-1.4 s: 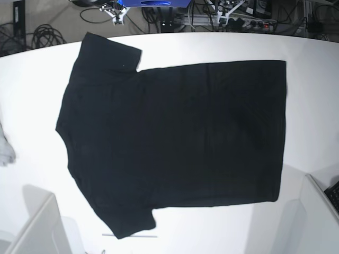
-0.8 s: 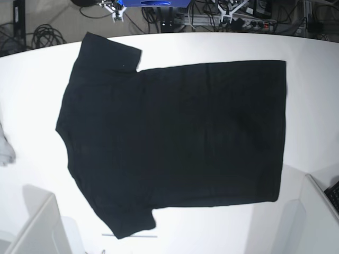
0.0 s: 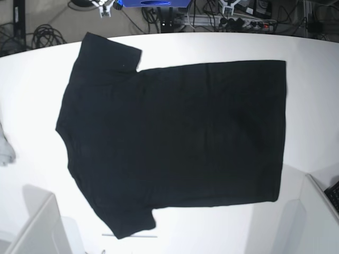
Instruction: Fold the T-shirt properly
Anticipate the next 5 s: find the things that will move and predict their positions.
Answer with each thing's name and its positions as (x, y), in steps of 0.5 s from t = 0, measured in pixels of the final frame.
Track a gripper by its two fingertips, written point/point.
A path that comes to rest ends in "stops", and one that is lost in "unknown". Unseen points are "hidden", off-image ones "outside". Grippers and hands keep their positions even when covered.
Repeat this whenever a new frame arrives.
robot's left gripper: outside outside outside (279, 23)/(279, 23) (286, 49)/(286, 49) (313, 57)/(291, 61) (318, 62)/(301, 66) (311, 57)/(295, 62) (287, 71)/(272, 75) (275, 75)/(274, 75) (278, 66)/(278, 66)
robot's right gripper: outside outside (72, 11)/(72, 11) (60, 51)/(60, 51) (82, 74)/(75, 71) (73, 78)/(61, 69) (89, 73)/(78, 66) (87, 66)/(86, 66) (87, 66)/(87, 66) (87, 66)/(87, 66) (85, 61)/(85, 61)

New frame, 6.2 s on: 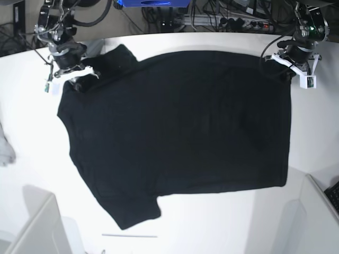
black T-shirt: (171, 129) (174, 142) (175, 146) (175, 148) stops
robot's left gripper: (282, 81)/(282, 81) (287, 101)/(287, 101) (287, 106)/(286, 106) (287, 114)/(286, 114) (289, 115)/(288, 115) (294, 116)/(285, 117) (322, 112)/(301, 123) (314, 80)/(296, 92) (310, 76)/(293, 89) (309, 86)/(292, 99) (299, 94)/(282, 107)
robot's right gripper: (82, 94)/(81, 93) (84, 125)/(83, 125) (88, 135)/(88, 135) (91, 147)/(91, 147) (92, 148)/(91, 147) (95, 149)/(87, 143) (66, 128)/(59, 119) (82, 105)/(74, 92) (76, 116)/(68, 103) (77, 111)/(76, 110) (78, 111)/(78, 110)

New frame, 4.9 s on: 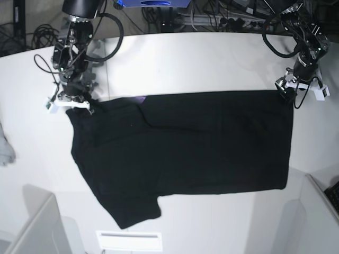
black T-shirt: (176, 149) (176, 149) (177, 146) (179, 135) (176, 119) (177, 105) (178, 101) stops
robot's left gripper: (299, 92)/(282, 104) (294, 98)/(283, 107) (288, 98)/(287, 98) (291, 87)/(291, 88) (291, 66)/(290, 66) (291, 52)/(290, 52) (297, 51)/(296, 51) (310, 47)/(289, 55) outside/(318, 89) (333, 102)/(308, 110) (338, 104)/(312, 113)
robot's right gripper: (78, 111)/(78, 110) (78, 111)/(78, 110) (78, 110)/(78, 109) (76, 97)/(75, 96) (68, 78)/(67, 77) (66, 64)/(66, 64) (67, 59)/(67, 58) (70, 62)/(61, 51) (57, 97)/(47, 86) (61, 144)/(50, 134) (84, 173)/(72, 164)

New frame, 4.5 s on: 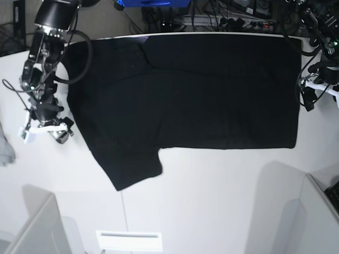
robot's left gripper: (333, 102)/(308, 110) (338, 104)/(312, 113) (334, 96)/(311, 105) (334, 96)/(310, 105) (334, 97)/(310, 106) (326, 125)/(303, 132) (307, 141)/(285, 149) (305, 143)/(283, 151) (291, 149)/(279, 152) (287, 145)/(286, 146) (288, 149)/(287, 149)
robot's right gripper: (61, 144)/(50, 134) (84, 173)/(72, 164) (97, 181)/(83, 174) (112, 176)/(98, 170) (104, 169)/(103, 169) (105, 169)/(104, 169) (105, 169)/(105, 169) (105, 170)/(105, 170) (105, 170)/(105, 170) (103, 169)/(102, 169) (105, 172)/(105, 172)

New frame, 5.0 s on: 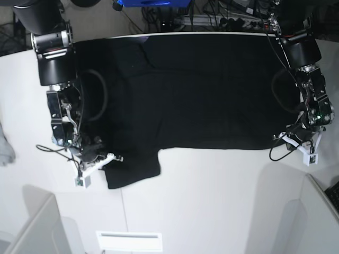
black T-shirt: (178, 98) (177, 92) (177, 86) (178, 80) (179, 75) (181, 71) (182, 71) stops
robot's left gripper: (288, 149)/(287, 149) (301, 131)/(300, 131) (302, 124)/(301, 124) (302, 110)/(301, 110) (301, 100)/(300, 100) (302, 89)/(301, 89) (300, 76)/(299, 76) (300, 76)/(299, 76) (300, 75)/(299, 75) (322, 77)/(299, 74) (306, 76)/(306, 76)
robot's right gripper: (105, 172)/(105, 172) (98, 157)/(97, 157) (86, 146)/(86, 146) (74, 132)/(73, 132) (76, 112)/(76, 112) (74, 99)/(74, 99) (73, 80)/(73, 80) (80, 74)/(80, 74) (80, 73)/(79, 73) (76, 74)/(69, 69) (87, 84)/(87, 84)

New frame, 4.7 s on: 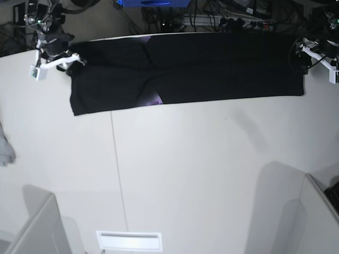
black T-shirt: (183, 70) (184, 71) (185, 81) (186, 105) (188, 112) (188, 112) (188, 112) (188, 112) (191, 111) (196, 111) (195, 111)
robot's left gripper: (327, 75)/(301, 74) (299, 75)/(299, 75) (293, 85)/(293, 85) (298, 106)/(298, 106) (309, 123)/(309, 123) (321, 107)/(310, 110) (312, 98)/(289, 103) (308, 102)/(287, 108) (293, 105)/(291, 105) (304, 109)/(302, 109) (299, 112)/(297, 112)
robot's right gripper: (72, 79)/(64, 74) (93, 88)/(93, 88) (92, 93)/(92, 93) (92, 122)/(92, 122) (87, 139)/(86, 139) (88, 133)/(88, 133) (91, 122)/(91, 122) (96, 120)/(96, 120) (96, 110)/(96, 110) (93, 101)/(93, 101) (93, 102)/(93, 102)

